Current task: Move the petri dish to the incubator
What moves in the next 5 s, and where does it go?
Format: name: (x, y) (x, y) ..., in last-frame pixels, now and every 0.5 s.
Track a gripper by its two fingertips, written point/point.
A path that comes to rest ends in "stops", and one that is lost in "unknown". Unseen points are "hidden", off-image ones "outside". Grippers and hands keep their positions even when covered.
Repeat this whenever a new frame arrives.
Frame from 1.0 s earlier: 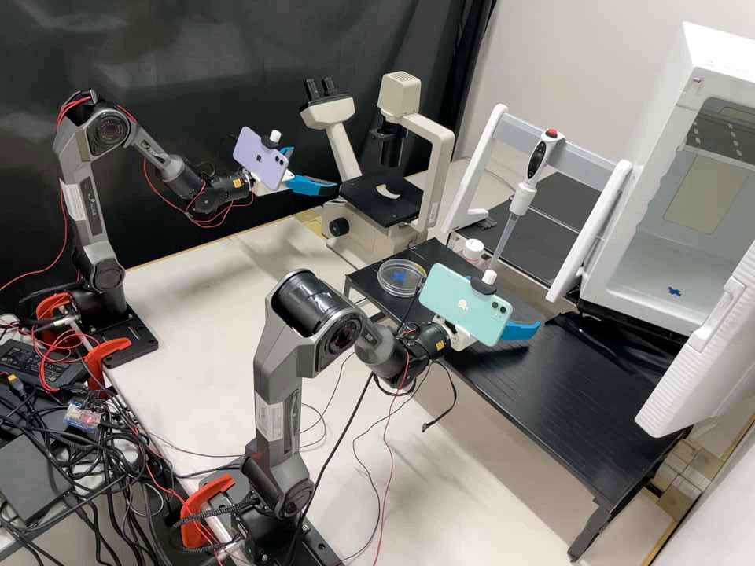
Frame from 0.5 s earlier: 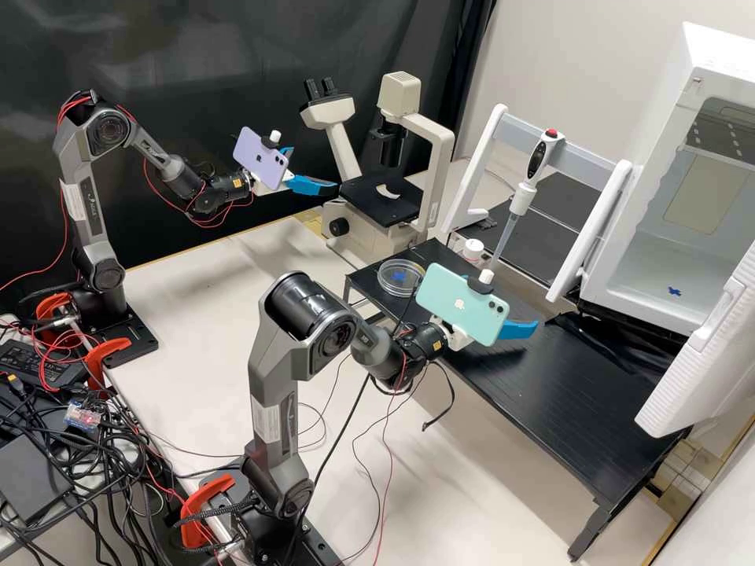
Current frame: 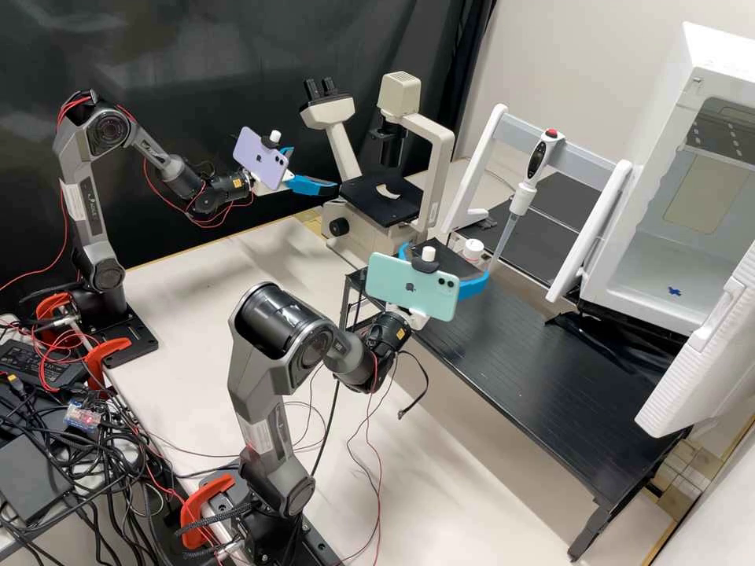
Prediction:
clear petri dish: hidden hidden (402, 277) (403, 277) (404, 277) (409, 276) (415, 277) (420, 278) (521, 297) (622, 316) (671, 314)
robot's right gripper: (483, 280)/(414, 253) (442, 288)/(373, 269) (436, 284)/(392, 269) (449, 290)/(381, 269) (438, 286)/(394, 273) (437, 290)/(394, 276) (441, 289)/(397, 276) (448, 291)/(405, 277) (531, 330)/(488, 301) (646, 349)/(601, 310) (718, 318)/(672, 277)

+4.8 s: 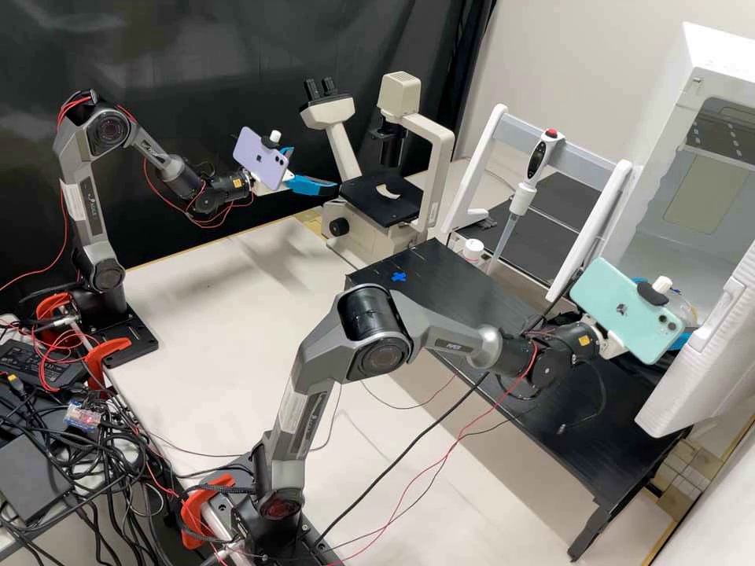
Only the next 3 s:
clear petri dish: (671, 314) hidden hidden hidden hidden (684, 290) (684, 290)
robot's right gripper: (696, 333)/(650, 292) (741, 295)/(693, 259) (730, 303)/(688, 266) (704, 300)/(663, 268) (719, 320)/(653, 271) (715, 321)/(649, 272) (691, 323)/(625, 265)

